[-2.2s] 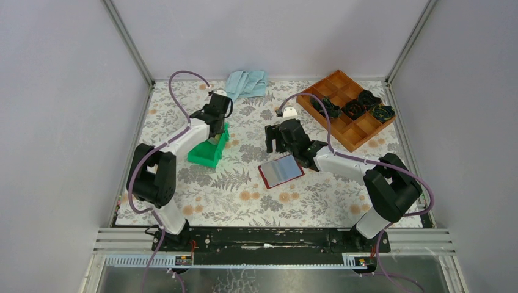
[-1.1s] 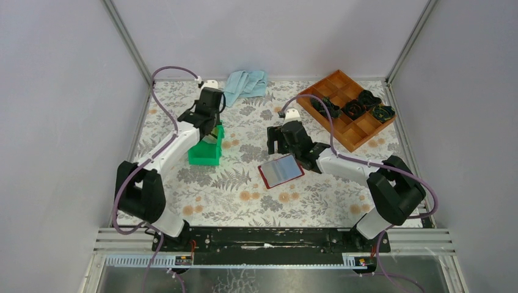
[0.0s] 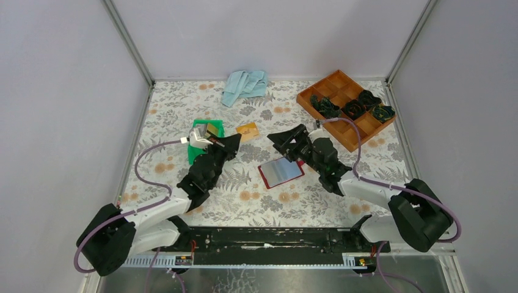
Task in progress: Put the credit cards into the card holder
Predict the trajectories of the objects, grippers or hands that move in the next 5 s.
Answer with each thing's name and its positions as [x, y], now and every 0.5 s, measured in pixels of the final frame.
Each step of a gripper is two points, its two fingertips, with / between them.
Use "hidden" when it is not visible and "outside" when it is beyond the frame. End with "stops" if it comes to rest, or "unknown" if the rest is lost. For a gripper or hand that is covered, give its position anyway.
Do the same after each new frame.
yellow credit card: [247, 131] [252, 125] [257, 127] [260, 128] [262, 128] [266, 129] [284, 126] [291, 152] [294, 159] stops
robot's left gripper: [240, 134]/[240, 134] [243, 129]/[243, 129] [249, 131]/[249, 131] [252, 132]/[252, 132] [252, 132]/[252, 132] [245, 137]/[251, 133] [251, 154]/[260, 151] [264, 178]/[274, 176] [271, 188]/[281, 186] [275, 186]/[288, 184] [267, 186]/[281, 184]
robot's right gripper: [269, 135]/[274, 143] [267, 134]/[268, 143] [265, 127]/[265, 135] [263, 130]/[263, 132] [263, 131]/[263, 131] [268, 134]/[268, 134] [286, 128]/[286, 128] [294, 156]/[294, 156] [297, 161]/[297, 161] stops

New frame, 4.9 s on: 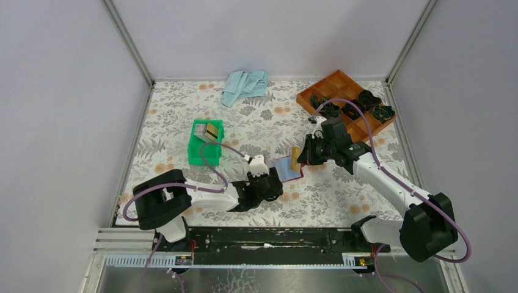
yellow credit card: [296, 159] [293, 162] [290, 166] [288, 168] [287, 168] [285, 169] stops
robot's left gripper: [268, 187]/[282, 185] [263, 182]/[277, 180] [258, 177]/[272, 175] [248, 172]/[261, 168] [249, 173]/[260, 170] [250, 173]/[261, 169] [252, 171]/[259, 169] [250, 169]/[260, 164] [257, 169]/[266, 163] stops
robot's right gripper: [298, 160]/[298, 160] [295, 164]/[295, 164] [292, 167]/[292, 167] [289, 168]/[289, 168] [289, 169]/[289, 169] [287, 169]/[287, 169] [287, 170]/[287, 170] [286, 169]/[286, 169] [286, 171]/[286, 171] stops

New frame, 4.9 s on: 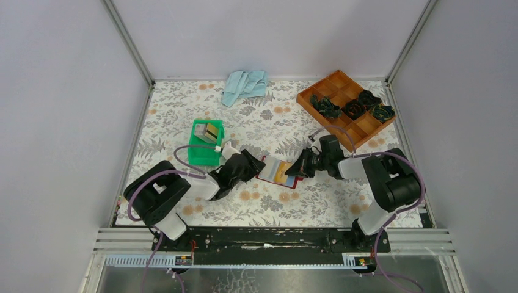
red card holder: [278, 172] [278, 172] [279, 172] [279, 173] [280, 173] [280, 173] [283, 173] [286, 173] [291, 172] [296, 172] [297, 172]
robot's left gripper: [258, 170]/[265, 164] [258, 170]/[265, 165] [258, 170]/[266, 166] [259, 170]/[266, 166] [260, 170]/[266, 166] [260, 170]/[266, 166] [260, 170]/[267, 166] [263, 172]/[270, 169] [266, 174]/[272, 170] stops
robot's right gripper: [286, 173]/[286, 173] [285, 173]/[285, 173] [284, 173]/[284, 173] [284, 174]/[284, 174] [284, 174]/[284, 174] [282, 173]/[282, 173] [276, 170]/[278, 172] [280, 170]/[284, 172] [284, 169]/[289, 171] [290, 169]/[297, 170] [293, 167]/[300, 168]

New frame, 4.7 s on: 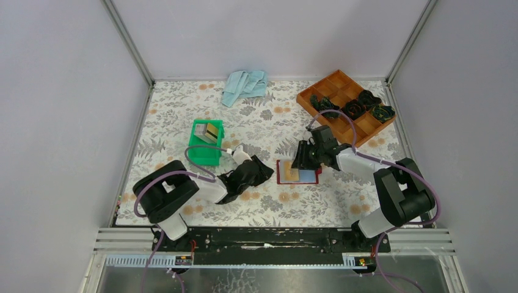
robot's left gripper: [267, 174]/[273, 171] [270, 175]/[276, 172] [273, 175]/[278, 173] [273, 176]/[279, 173] stops
robot's right gripper: [292, 166]/[299, 167] [292, 168]/[299, 169] [287, 169]/[294, 170] [285, 170]/[292, 171] [286, 167]/[294, 168] [298, 166]/[310, 167] [305, 176]/[319, 178] [304, 173]/[318, 177] [305, 176]/[316, 179] [307, 176]/[313, 178] [304, 171]/[309, 173]

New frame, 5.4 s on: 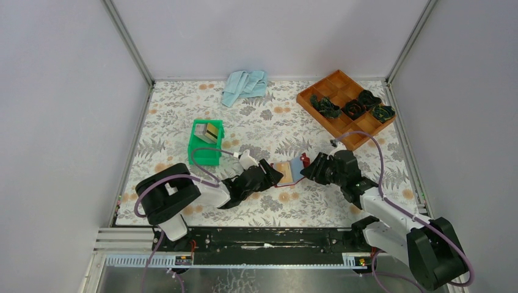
yellow credit card: [283, 173] [285, 171] [287, 170] [288, 168] [287, 166] [285, 169] [282, 175] [280, 180] [276, 184] [274, 181] [270, 180]
red card holder: [290, 172] [292, 170] [294, 169] [296, 167] [295, 165] [293, 168] [290, 174] [288, 178] [284, 182] stops
robot's right gripper: [301, 171]/[306, 173] [303, 175]/[303, 175] [306, 169]/[306, 169] [305, 169]/[305, 169] [305, 167]/[305, 167] [303, 170]/[303, 170] [302, 176]/[302, 176] [301, 181]/[301, 181] [295, 186]/[295, 186] [290, 185]/[294, 187] [295, 185]/[300, 187]

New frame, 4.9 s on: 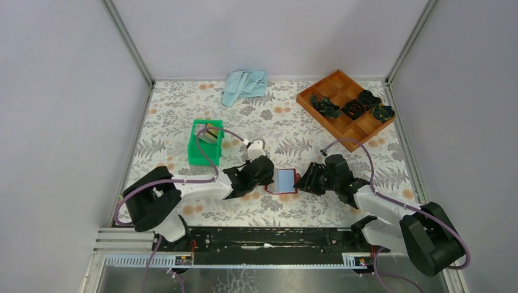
robot's left gripper: [271, 174]/[272, 174] [268, 175]/[270, 175] [274, 176]/[275, 177] [277, 177]/[283, 178] [279, 178]/[291, 180] [281, 178]/[293, 179] [285, 178]/[298, 179] [287, 181]/[299, 182] [283, 186]/[294, 185] [281, 187]/[291, 183] [280, 189]/[288, 182]

